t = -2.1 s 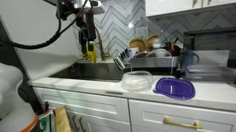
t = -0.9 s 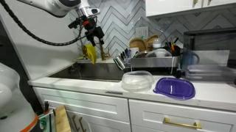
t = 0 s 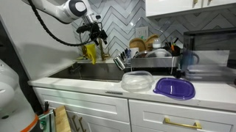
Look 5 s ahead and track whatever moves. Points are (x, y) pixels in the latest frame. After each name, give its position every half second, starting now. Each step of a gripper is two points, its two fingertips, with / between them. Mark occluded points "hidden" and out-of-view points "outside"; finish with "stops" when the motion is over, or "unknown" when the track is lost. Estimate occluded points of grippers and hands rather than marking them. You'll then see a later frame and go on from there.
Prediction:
gripper: (106, 44)/(99, 45) (109, 50)/(101, 49) (111, 51)/(103, 51) (112, 51)/(104, 50) (113, 51)/(105, 50) (112, 50)/(105, 49) (114, 50)/(107, 49) (115, 50)/(108, 49) (116, 50)/(109, 50) stops

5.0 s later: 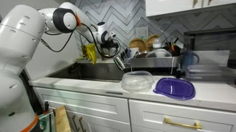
gripper: (117, 50)/(110, 50) (117, 50)/(110, 50) (116, 52)/(109, 51) (114, 53)/(107, 52) (112, 49)/(104, 49) (118, 49)/(108, 48) (119, 49)/(110, 49) (127, 49)/(115, 49) (137, 52)/(121, 52) (141, 62)/(124, 62) (151, 68)/(135, 68)

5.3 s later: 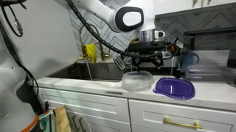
clear plastic container: (138, 81) (138, 81) (134, 80) (126, 76) (110, 63) (92, 47) (88, 43) (83, 45) (81, 56) (82, 60) (84, 64)
gripper: (156, 73)/(140, 73) (157, 78)/(143, 77) (150, 81)/(145, 80) (142, 77)/(142, 77) (128, 67)/(127, 67) (108, 52)/(107, 52) (104, 47)/(103, 47) (99, 49)/(99, 49) (95, 59)/(94, 59) (96, 62)/(95, 62) (95, 65)/(95, 65)

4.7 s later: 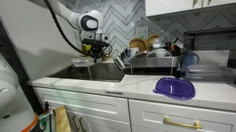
clear plastic container: (83, 62) (85, 66) (87, 65) (88, 65) (90, 63) (94, 59) (98, 56) (102, 51) (107, 42) (110, 39) (106, 47)
yellow rubber glove: (92, 54) (92, 54) (92, 54) (92, 54) (93, 58) (95, 64) (97, 71) (103, 79) (105, 80) stops
gripper: (96, 63)/(95, 63) (96, 67)/(95, 67) (97, 66)/(97, 66) (97, 66)/(97, 66) (100, 68)/(100, 68) (108, 64)/(107, 64) (106, 51)/(106, 52) (107, 44)/(107, 44) (108, 34)/(108, 34) (110, 29)/(110, 29) (111, 40)/(110, 40)

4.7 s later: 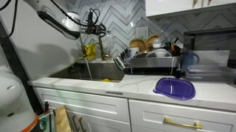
clear plastic container: (109, 40) (104, 50) (98, 60) (92, 63) (92, 63) (93, 64) (94, 64) (98, 59) (102, 52) (105, 43) (107, 39)
gripper: (110, 32)/(110, 32) (110, 44)/(110, 44) (106, 54)/(106, 54) (102, 60)/(101, 60) (101, 61)/(101, 62) (99, 63)/(99, 63) (102, 63)/(102, 63) (108, 56)/(107, 56) (107, 44)/(107, 44) (108, 36)/(108, 36) (109, 28)/(109, 29)

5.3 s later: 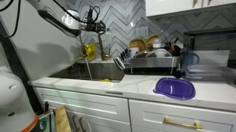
clear plastic container: (108, 38) (104, 49) (96, 59) (88, 62) (91, 63) (98, 59) (103, 53) (106, 45) (108, 41) stops
gripper: (110, 29)/(110, 30) (108, 41)/(108, 42) (104, 54)/(104, 54) (98, 60)/(98, 60) (100, 61)/(99, 61) (107, 56)/(107, 56) (110, 45)/(109, 46) (111, 35)/(110, 36) (111, 31)/(111, 32) (111, 32)/(111, 32) (111, 33)/(111, 34)

